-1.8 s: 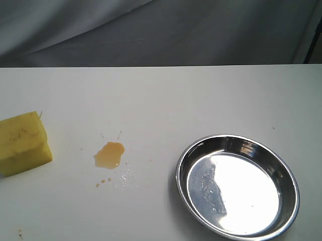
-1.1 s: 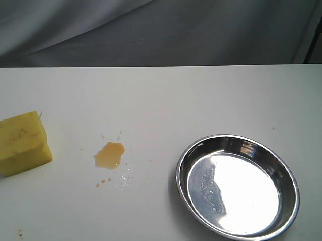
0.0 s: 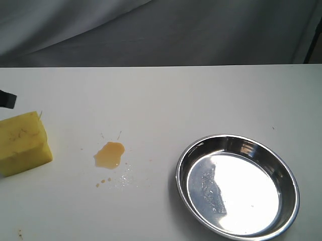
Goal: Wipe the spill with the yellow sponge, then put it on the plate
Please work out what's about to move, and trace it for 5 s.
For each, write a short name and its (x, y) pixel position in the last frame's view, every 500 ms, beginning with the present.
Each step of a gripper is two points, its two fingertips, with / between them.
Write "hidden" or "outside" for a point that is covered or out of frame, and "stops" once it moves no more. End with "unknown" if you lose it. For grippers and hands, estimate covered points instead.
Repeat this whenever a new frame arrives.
robot's left gripper: outside (3, 107)/(3, 107) (4, 105)/(4, 105) outside/(1, 103) outside/(30, 105) outside/(24, 116) outside/(9, 115) outside/(21, 113) outside/(14, 118) outside/(26, 127) outside/(38, 134)

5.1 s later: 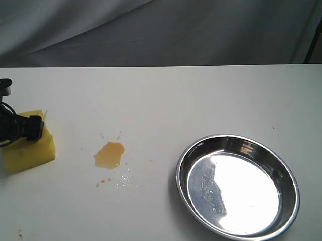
yellow sponge: (27, 142) (27, 142) (24, 143) (23, 143) (23, 142) (42, 141) (72, 140) (99, 147) (109, 152) (104, 131) (100, 112)
robot's left gripper: outside/(39, 134) outside/(39, 135) (15, 137)/(24, 137) (13, 138)/(21, 138) (14, 137)/(21, 137) (41, 132)/(47, 134) (74, 136)/(78, 139) (102, 147)/(105, 151) (114, 152)/(116, 157) (103, 125)/(105, 129) (101, 105)/(104, 109)

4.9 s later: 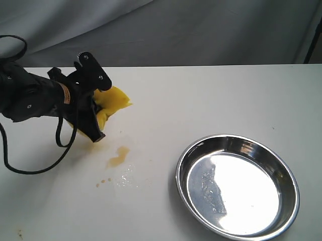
yellow sponge: (98, 109) (110, 124) (115, 139) (100, 153) (105, 187) (115, 200) (100, 175) (86, 150) (59, 134) (28, 136) (27, 150)
robot's left gripper: (95, 107)/(98, 111) (109, 119)/(111, 123) (117, 131)/(118, 135) (103, 160)/(103, 165) (111, 198)/(110, 203) (125, 211)/(123, 217) (124, 194)/(124, 199) (108, 151)/(109, 155) (65, 136)/(67, 139) (25, 142)/(27, 144) (35, 152)/(35, 155)

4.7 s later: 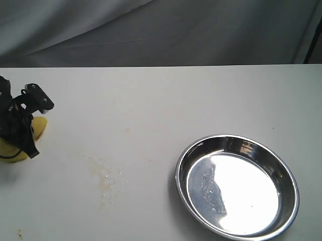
yellow sponge: (20, 139) (33, 157) (59, 166) (86, 175) (106, 181) (104, 177) (93, 170) (76, 166) (106, 177) (107, 154) (87, 129)
robot's left gripper: (23, 145)/(25, 147) (45, 163)/(45, 166) (52, 197)/(50, 201) (60, 209)/(58, 213) (127, 184)/(126, 188) (130, 178)/(130, 182) (102, 171)/(102, 175) (82, 164)/(82, 167) (115, 182)/(114, 186) (133, 155)/(132, 158) (100, 130)/(100, 133)

